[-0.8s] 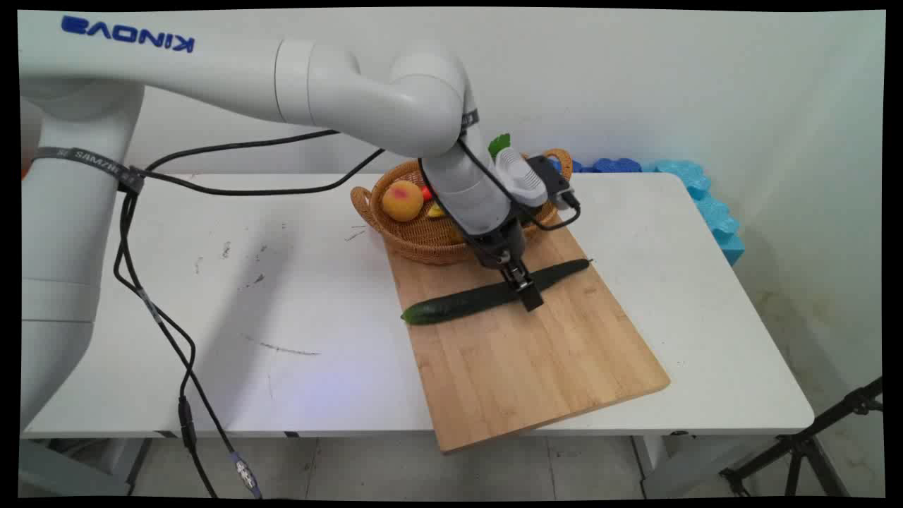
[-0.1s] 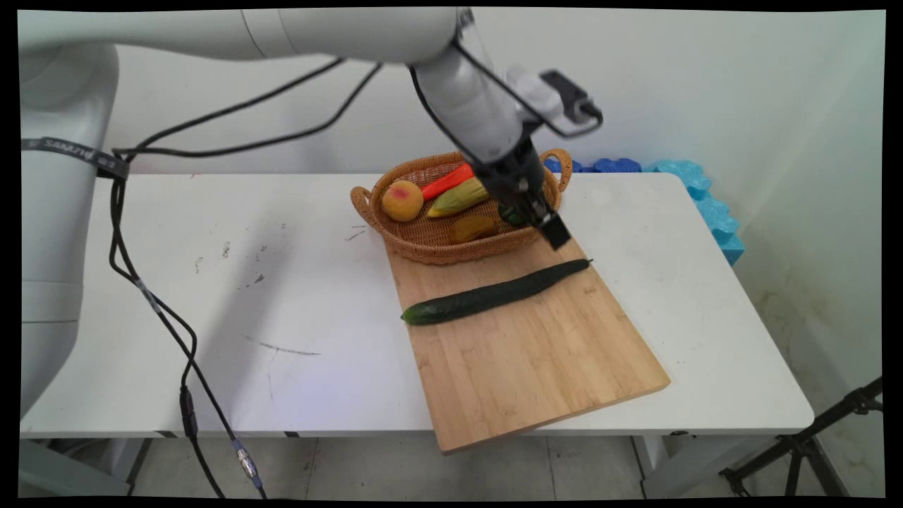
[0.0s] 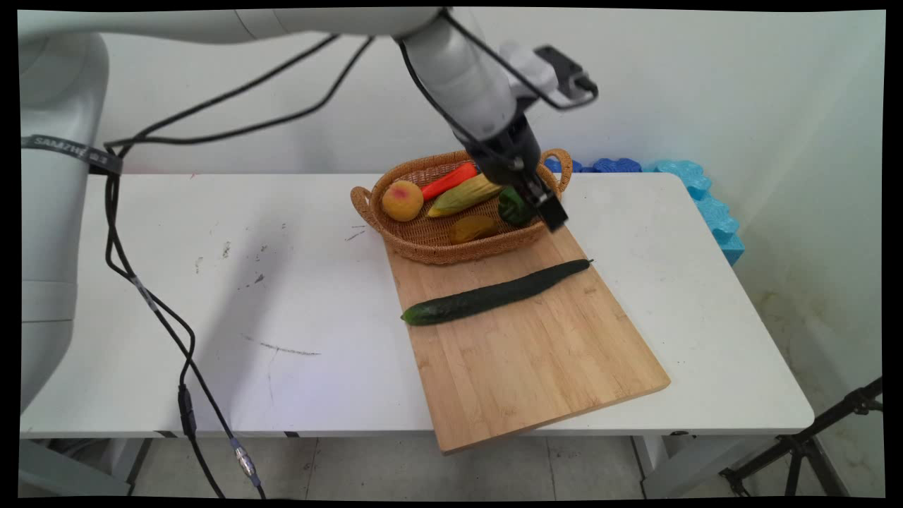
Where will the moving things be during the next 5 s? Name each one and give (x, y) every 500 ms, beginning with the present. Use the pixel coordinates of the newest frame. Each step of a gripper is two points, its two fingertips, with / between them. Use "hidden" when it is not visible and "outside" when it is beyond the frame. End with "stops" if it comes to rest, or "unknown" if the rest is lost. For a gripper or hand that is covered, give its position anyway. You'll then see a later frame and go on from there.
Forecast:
yellow-brown potato: (473, 229) (473, 229) (473, 229) (473, 229) (473, 229) (473, 229) (473, 229) (473, 227) (474, 217) (493, 192) (530, 174)
black two-finger gripper: (559, 226)/(540, 205) (516, 199)/(501, 180) (482, 189)/(470, 171) (473, 208)/(461, 188) (478, 226)/(466, 205) (485, 235)/(472, 212) (487, 238)/(475, 214) (487, 236)/(477, 216) (489, 225)/(479, 209) (512, 196)/(500, 181) (554, 173)/(539, 160)

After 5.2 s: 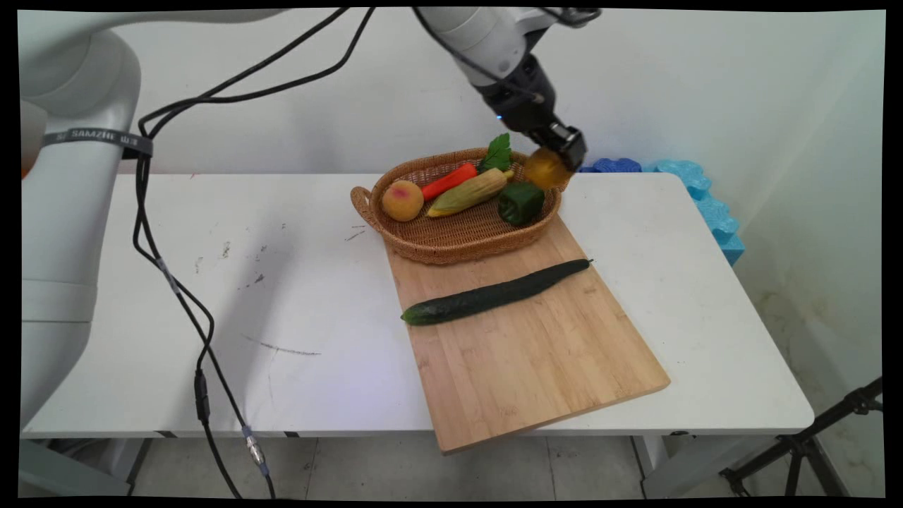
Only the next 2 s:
yellow-brown potato: (547, 169) (587, 192) (597, 249) (588, 294) (577, 316)
black two-finger gripper: (573, 167)/(557, 154) (615, 190)/(598, 175) (627, 249)/(608, 232) (618, 297)/(601, 279) (607, 322)/(591, 303)

